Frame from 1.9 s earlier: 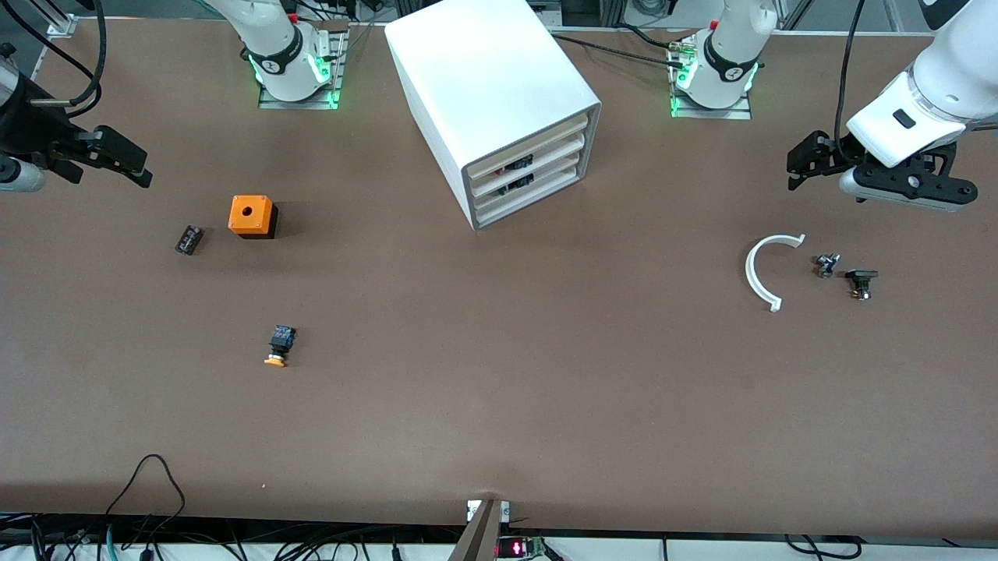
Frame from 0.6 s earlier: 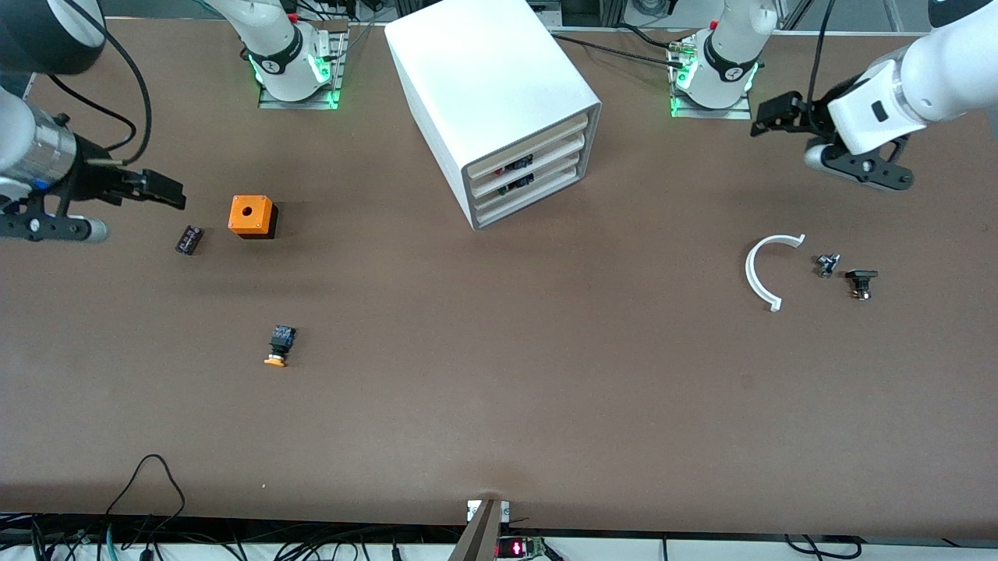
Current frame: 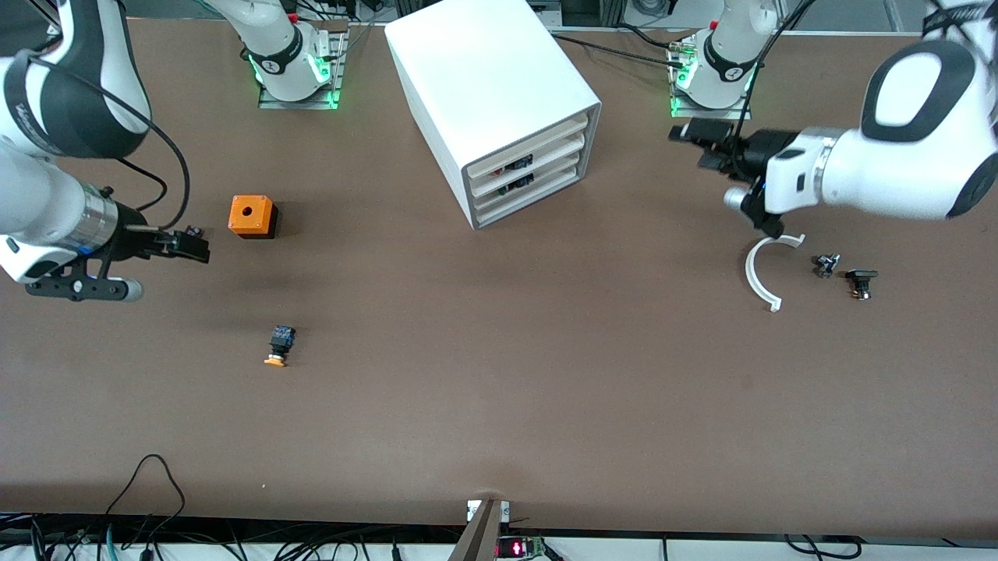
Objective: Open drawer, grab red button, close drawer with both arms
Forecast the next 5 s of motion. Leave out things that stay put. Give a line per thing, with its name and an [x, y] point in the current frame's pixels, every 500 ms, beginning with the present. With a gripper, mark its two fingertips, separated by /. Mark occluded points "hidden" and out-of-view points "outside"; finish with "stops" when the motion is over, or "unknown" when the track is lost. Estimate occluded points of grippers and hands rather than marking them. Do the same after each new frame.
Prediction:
white drawer: [504, 112] [504, 112] [504, 112] [504, 112] [506, 118] [508, 124] [521, 146] [545, 190] [549, 198] stops
red button with black body: [515, 164] [515, 164] [515, 164] [515, 164] [517, 168] [519, 172] [531, 192] [555, 235] [558, 243] stops
robot's left gripper: [671, 134]/[698, 160] [618, 183]/[626, 209] [566, 166]/[574, 190] [547, 161]/[551, 177] [541, 157]/[543, 168] [538, 154]/[539, 157] [557, 183]/[557, 186] [585, 231]/[586, 235] [617, 237]/[631, 256] [673, 241]/[708, 261] [677, 236]/[724, 253]
robot's right gripper: [150, 254]/[204, 258] [184, 299]/[235, 306] [207, 333]/[255, 343] [243, 338]/[289, 352] [285, 339]/[326, 362] [325, 345]/[361, 374] [384, 329]/[413, 365] [451, 290]/[481, 327] [501, 244]/[536, 276] [537, 215]/[570, 244] [547, 228]/[577, 256]

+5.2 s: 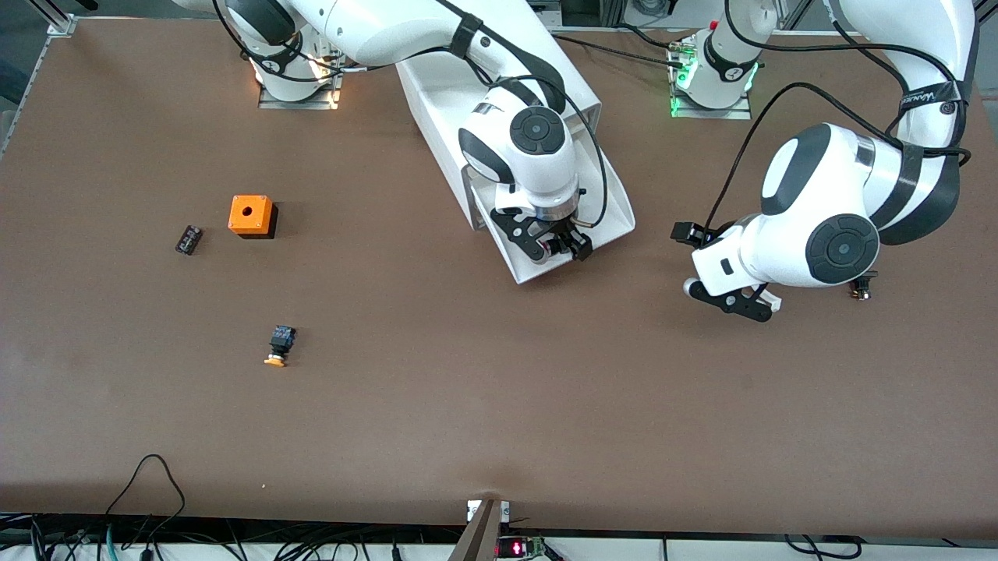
white drawer: [549, 198] [549, 198] [549, 198] [549, 198] [549, 198] [548, 196] [533, 168] [511, 132] [505, 115] stops
red button with black body: [558, 243] [558, 243] [534, 250] [446, 294] [343, 350] [325, 358] [328, 352] stops
robot's left gripper: [680, 237]/[727, 254] [703, 250]/[754, 266] [700, 255]/[751, 268] [644, 279]/[693, 277] [596, 285]/[638, 278] [578, 271]/[618, 259] [553, 237]/[591, 223] [526, 201]/[564, 188] [515, 184]/[554, 172] [518, 185]/[558, 172] [589, 213]/[640, 206]
robot's right gripper: [549, 229]/[576, 256] [555, 235]/[568, 248] [527, 241]/[545, 252] [428, 294]/[449, 299] [331, 339]/[351, 340] [320, 349]/[338, 351] [321, 346]/[338, 346] [314, 347]/[341, 347] [255, 355]/[298, 358] [185, 325]/[235, 329] [116, 265]/[171, 272]

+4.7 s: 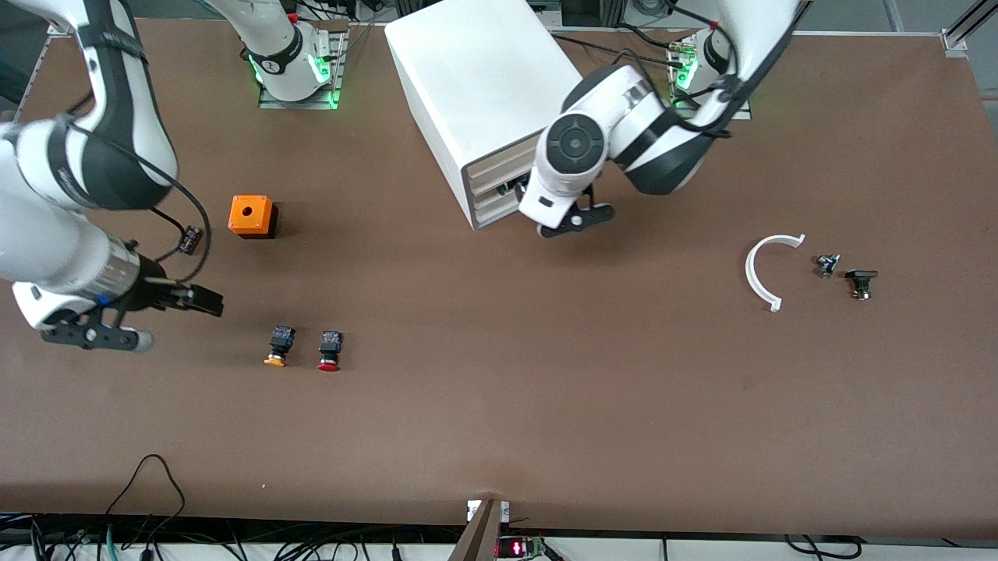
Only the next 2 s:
robot's left gripper: [535, 194]/[578, 181] [627, 220]/[681, 221] [753, 220]/[812, 233] [799, 209]/[859, 214] [788, 203]/[846, 207]
robot's right gripper: [163, 303]/[215, 309] [91, 245]/[148, 253] [76, 188]/[138, 195] [74, 171]/[138, 178] [94, 168]/[158, 172]

